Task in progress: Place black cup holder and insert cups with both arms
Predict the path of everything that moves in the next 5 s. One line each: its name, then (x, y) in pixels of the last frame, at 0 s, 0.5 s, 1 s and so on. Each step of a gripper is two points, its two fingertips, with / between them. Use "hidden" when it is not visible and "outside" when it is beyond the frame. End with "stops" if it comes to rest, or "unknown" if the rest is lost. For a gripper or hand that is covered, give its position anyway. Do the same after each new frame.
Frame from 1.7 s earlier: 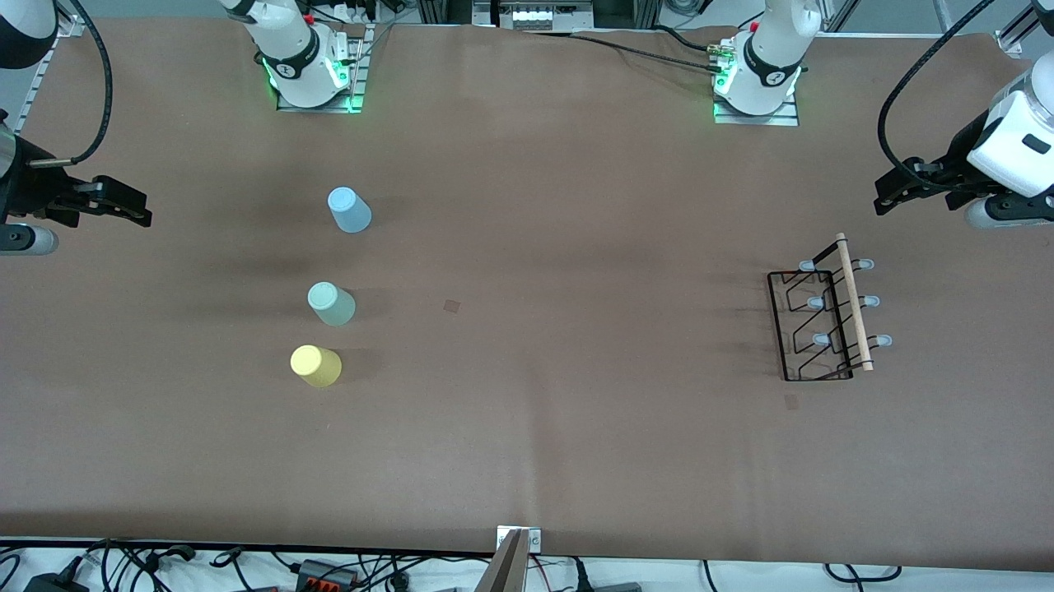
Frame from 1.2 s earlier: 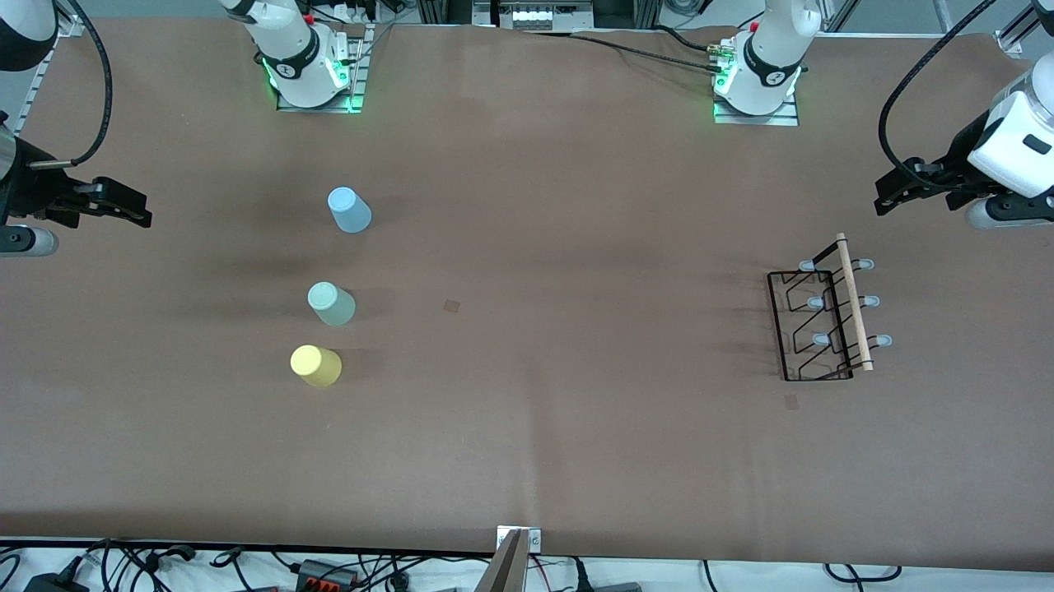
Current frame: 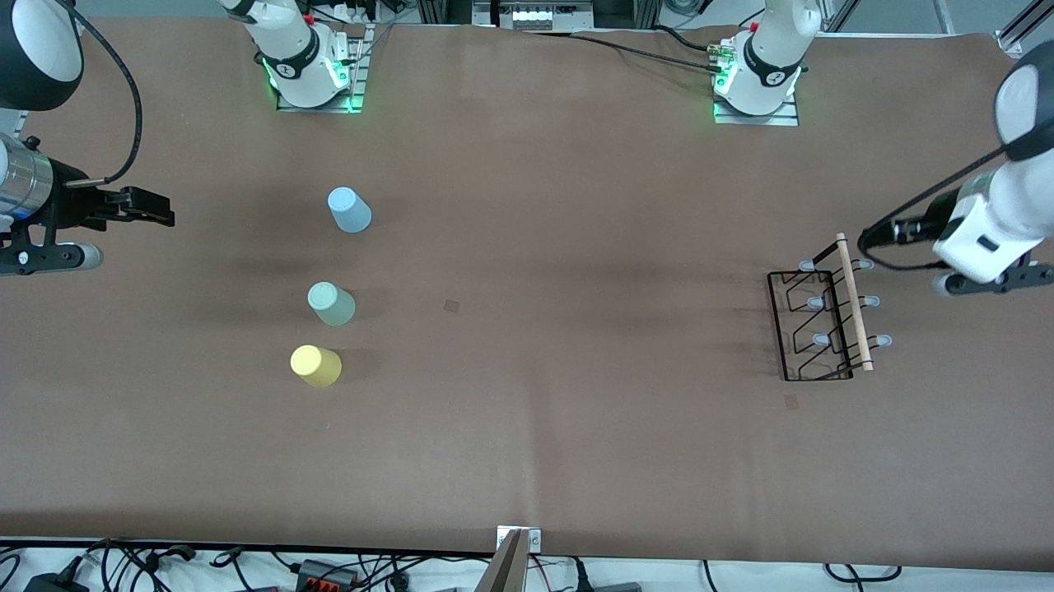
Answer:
black wire cup holder with wooden handle: (827, 314) (827, 314) (827, 314) (827, 314) (827, 314) (827, 314) (808, 312) (788, 309) (734, 302) (645, 290) (561, 280)
robot's left gripper: (867, 241)/(926, 233) (841, 286)/(896, 284) (833, 301)/(885, 300) (831, 302)/(866, 302) (836, 308)/(859, 308) (844, 309)/(853, 309) (850, 307)/(859, 307) (855, 305)/(865, 305) (723, 282)/(732, 284) (602, 259)/(611, 259) (551, 264)/(559, 264)
robot's right gripper: (107, 225)/(170, 221) (109, 225)/(171, 220) (139, 239)/(198, 233) (200, 275)/(254, 267) (257, 297)/(307, 291) (288, 304)/(333, 303) (297, 301)/(341, 301) stops

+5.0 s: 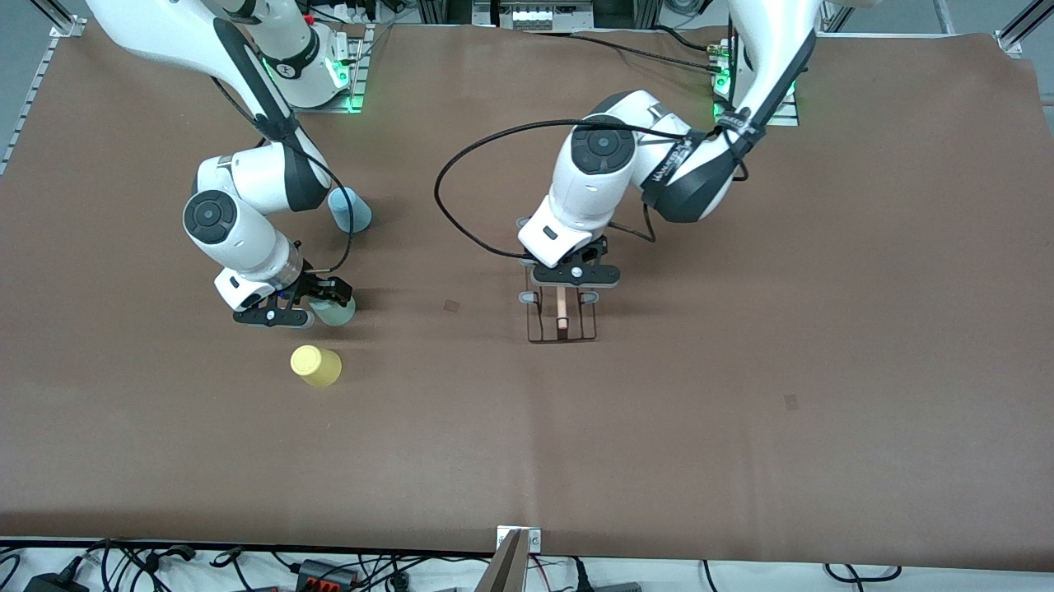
pale green cup: (331, 303) (331, 303) (331, 303) (331, 303) (333, 305) (329, 298) (381, 261) (460, 221) (502, 216) (515, 222) (519, 229)
robot's left gripper: (553, 264)/(561, 264) (542, 265)/(550, 265) (544, 269)/(553, 269) (542, 270)/(555, 270) (530, 273)/(574, 274) (617, 278)/(674, 279) (756, 272)/(818, 281) (866, 265)/(935, 275) (903, 247)/(971, 253) (890, 225)/(957, 230) (886, 214)/(952, 220)
robot's right gripper: (298, 301)/(342, 303) (305, 303)/(348, 305) (309, 303)/(351, 305) (310, 298)/(352, 301) (317, 300)/(347, 302) (308, 297)/(339, 298) (352, 246)/(386, 251) (451, 196)/(484, 205) (486, 204)/(519, 212) (500, 208)/(533, 215) (504, 219)/(536, 225)

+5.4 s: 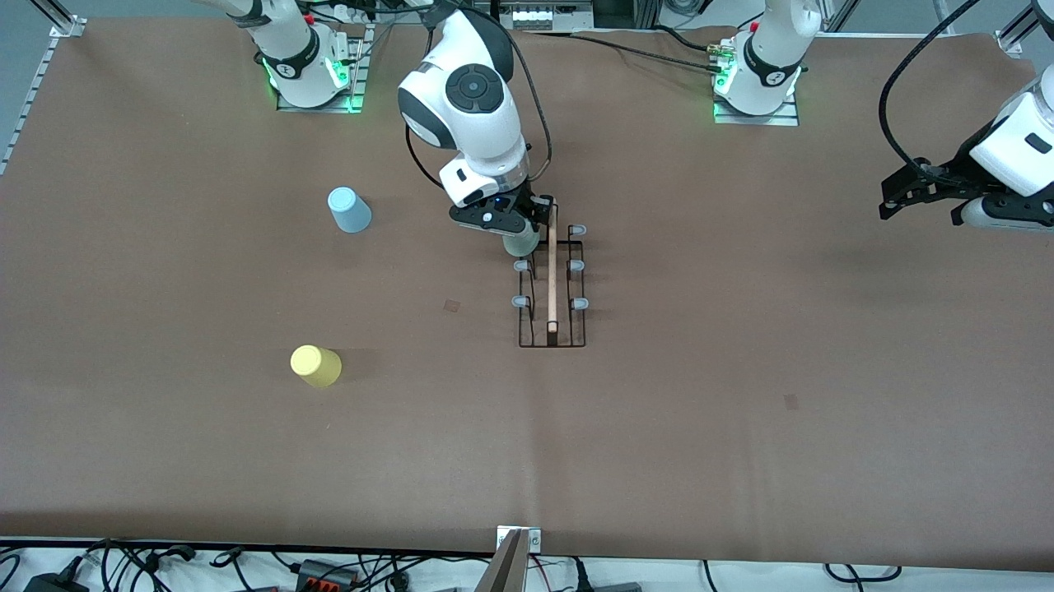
yellow cup: (316, 365) (316, 365) (316, 365) (316, 365) (316, 365) (316, 365) (316, 365) (316, 365) (315, 368) (322, 336) (391, 323)
robot's right gripper: (503, 222)/(535, 228) (501, 222)/(544, 230) (454, 245)/(502, 252) (318, 307)/(368, 306) (274, 352)/(321, 345) (282, 359)/(328, 352) (290, 364)/(335, 358) (288, 369)/(333, 362) (293, 371)/(325, 367) (301, 328)/(338, 324) (429, 282)/(466, 282)

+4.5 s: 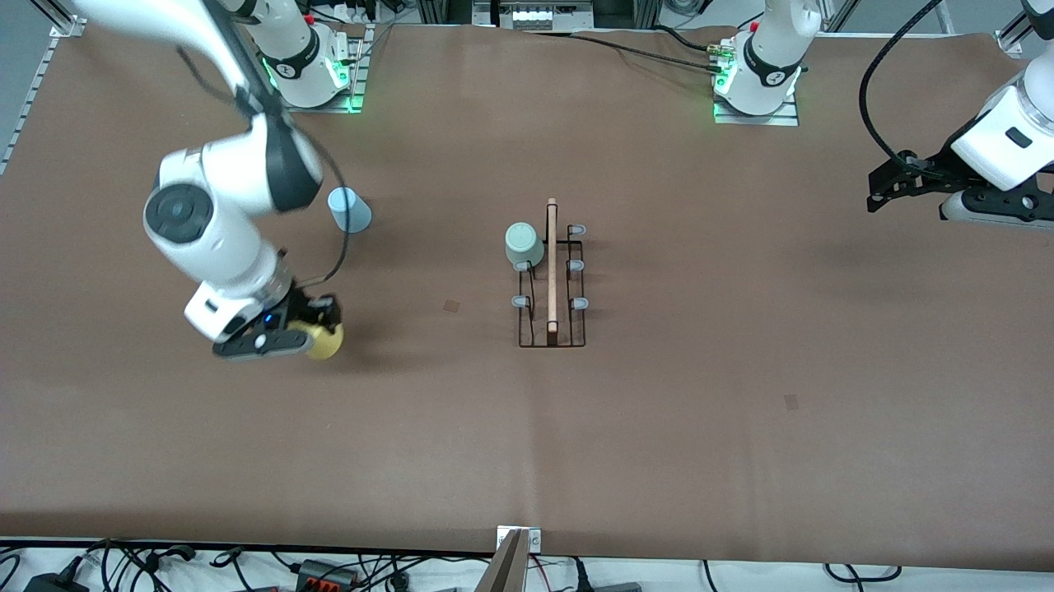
yellow cup: (318, 337) (387, 324) (456, 310) (515, 300) (519, 305) stops
robot's right gripper: (296, 333)/(333, 328) (421, 283)/(459, 283) (487, 296)/(523, 296) (496, 297)/(532, 296) (499, 304)/(533, 302) (492, 305)/(541, 303) (426, 322)/(480, 323) (225, 287)/(287, 286) (63, 240)/(129, 250) (70, 225)/(138, 229) (70, 209)/(138, 212)

